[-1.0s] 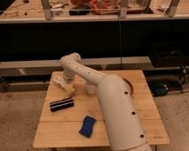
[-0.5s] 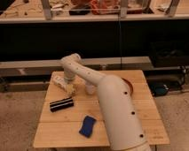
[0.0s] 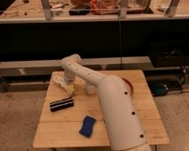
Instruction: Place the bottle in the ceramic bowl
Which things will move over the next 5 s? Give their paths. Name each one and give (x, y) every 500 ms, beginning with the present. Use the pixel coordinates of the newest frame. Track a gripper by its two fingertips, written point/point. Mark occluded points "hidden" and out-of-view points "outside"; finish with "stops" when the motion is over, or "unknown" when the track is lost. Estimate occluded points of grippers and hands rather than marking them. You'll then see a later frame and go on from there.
white labeled bottle: (63, 84) (63, 84) (62, 86) (61, 88) (60, 86) (62, 84) (66, 83) (71, 81) (80, 79) (85, 77) (92, 77)
white paper cup: (90, 85) (90, 85) (90, 85) (90, 85) (90, 85) (90, 85) (90, 85) (94, 86) (102, 86) (104, 89) (102, 101)
robot's right gripper: (68, 96)/(66, 82) (68, 96)/(66, 83) (69, 97)/(66, 83) (69, 95)/(67, 86) (68, 91)/(67, 89) (68, 87)/(68, 86) (72, 88)/(71, 83) (76, 86)/(76, 82) (85, 83)/(85, 82) (91, 82)/(91, 81) (99, 82)/(99, 81)

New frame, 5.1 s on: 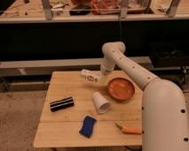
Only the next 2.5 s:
white labeled bottle: (93, 77) (102, 77) (106, 77) (111, 77) (112, 77) (113, 77)
white paper cup: (101, 103) (93, 105) (86, 106) (79, 106) (78, 106) (80, 106)
robot's right gripper: (100, 82)/(100, 81) (108, 81)/(108, 80) (113, 82)/(113, 81) (116, 82)/(116, 82) (118, 85)/(118, 81) (119, 88)/(120, 78)

